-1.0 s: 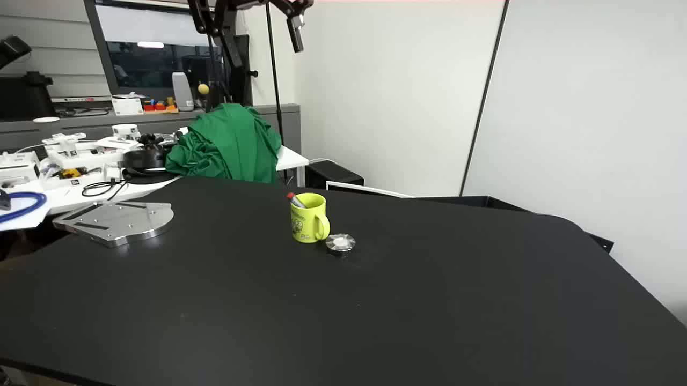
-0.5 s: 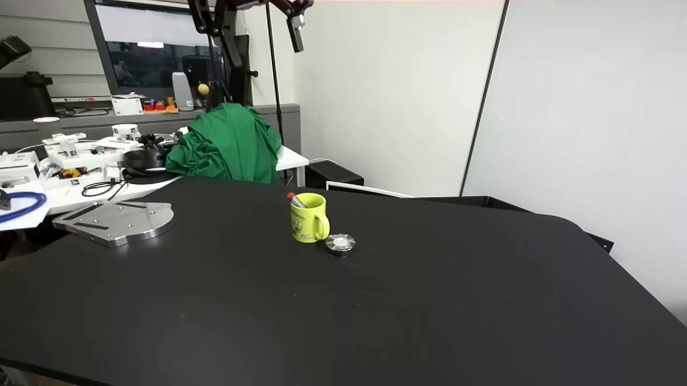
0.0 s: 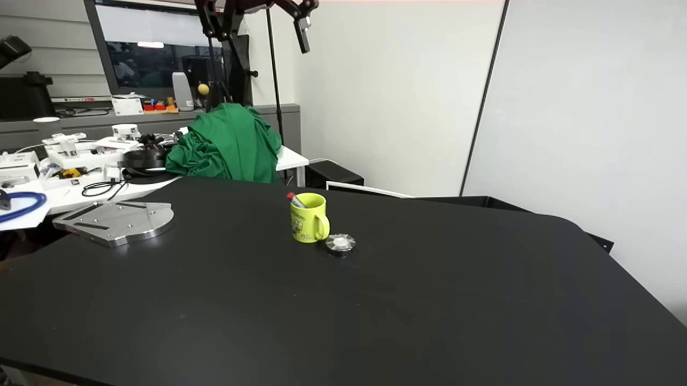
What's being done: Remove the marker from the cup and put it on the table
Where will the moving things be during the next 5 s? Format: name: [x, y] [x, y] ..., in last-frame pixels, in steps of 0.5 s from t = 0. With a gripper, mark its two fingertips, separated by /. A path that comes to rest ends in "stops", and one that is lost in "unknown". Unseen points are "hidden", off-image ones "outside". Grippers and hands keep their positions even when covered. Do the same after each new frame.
grey marker with red cap: [306, 213] [306, 213] [306, 213] [306, 213] [306, 213] [306, 213] [306, 213] [306, 213] [305, 208] [303, 201] [286, 161]
black two-finger gripper: [239, 68]/[305, 53] [250, 93]/[302, 74] [258, 120]/[298, 98] [257, 155]/[294, 132] [260, 178]/[296, 156] [265, 195]/[301, 175] [272, 205]/[306, 186] [280, 205]/[303, 194] [284, 197]/[299, 189] [287, 186]/[293, 182] [272, 143]/[280, 140]

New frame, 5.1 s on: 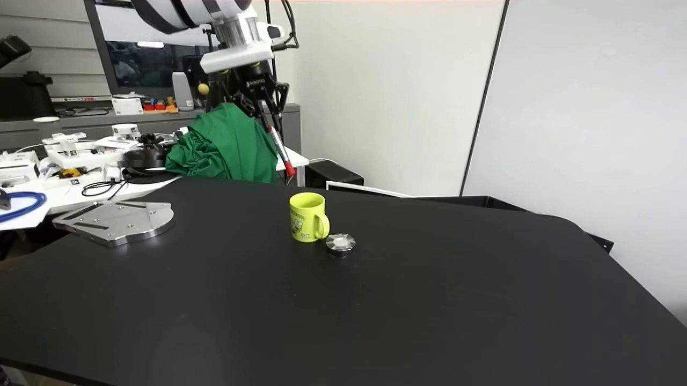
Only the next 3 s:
grey marker with red cap: [281, 150] [245, 154] [196, 187] [178, 224] [182, 242] [188, 247] [195, 248]
black two-finger gripper: [268, 132]/[276, 129] [234, 134]/[243, 133] [188, 165]/[197, 163] [170, 200]/[181, 200] [180, 220]/[191, 220] [185, 226]/[200, 226] [188, 226]/[208, 226]

